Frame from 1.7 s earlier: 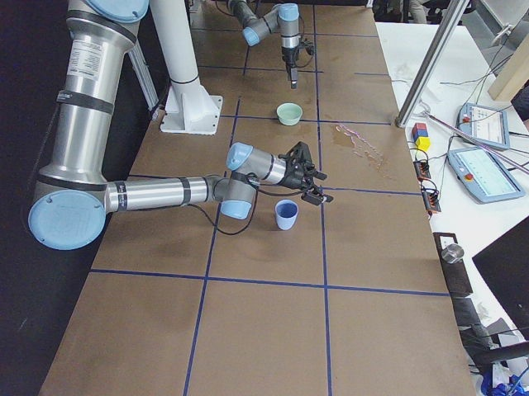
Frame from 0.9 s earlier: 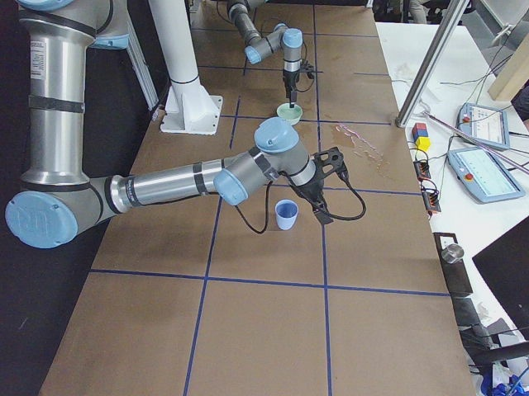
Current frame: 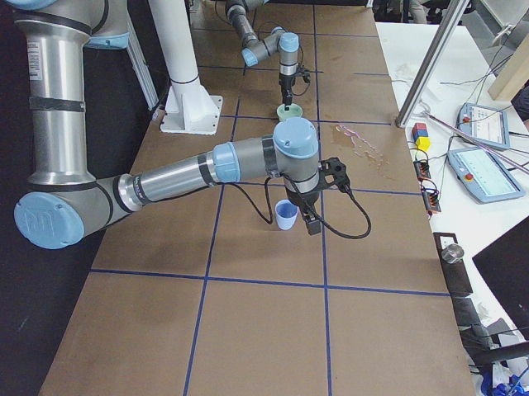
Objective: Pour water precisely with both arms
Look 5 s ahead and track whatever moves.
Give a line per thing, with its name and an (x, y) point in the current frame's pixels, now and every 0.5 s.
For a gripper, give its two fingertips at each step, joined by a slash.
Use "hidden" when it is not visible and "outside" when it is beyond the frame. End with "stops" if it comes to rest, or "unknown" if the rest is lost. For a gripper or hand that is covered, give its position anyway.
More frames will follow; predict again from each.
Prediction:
light green bowl: (289, 114) (289, 114) (290, 108) (295, 92) (295, 77) (293, 62) (286, 50) (284, 44) (286, 43) stops
robot's left gripper: (286, 105)/(288, 111) (286, 109)/(286, 111) (292, 105)/(292, 105) (294, 89)/(294, 89) (296, 74)/(296, 74) (295, 58)/(295, 58) (289, 45)/(289, 45) (285, 42)/(285, 42) (287, 42)/(287, 42) (291, 41)/(291, 41) (294, 41)/(293, 43)
robot's right gripper: (302, 204)/(313, 231) (300, 206)/(311, 233) (300, 207)/(311, 234) (300, 207)/(310, 234) (299, 207)/(309, 235) (298, 207)/(308, 234) (297, 208)/(307, 235) (292, 208)/(302, 236) (287, 209)/(296, 236) (284, 209)/(292, 236) (283, 207)/(292, 235)

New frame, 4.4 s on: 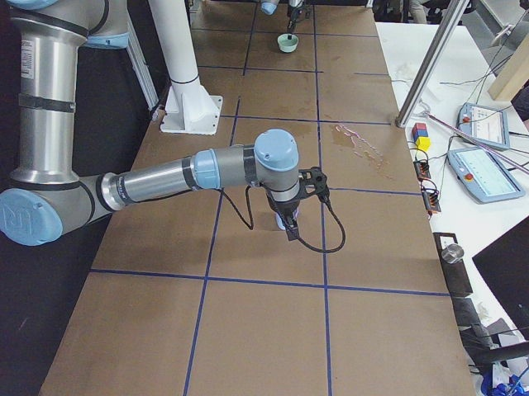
robot's left gripper: (291, 41)/(291, 41) (293, 42)/(292, 43) (301, 28)/(298, 33) (308, 3)/(305, 8) outside outside outside outside outside outside outside
robot's right gripper: (284, 209)/(292, 236) (283, 208)/(292, 235) (284, 203)/(293, 230) (283, 217)/(290, 245) (270, 233)/(274, 261) (265, 236)/(269, 264) (264, 236)/(267, 265) (265, 242)/(269, 270) stops

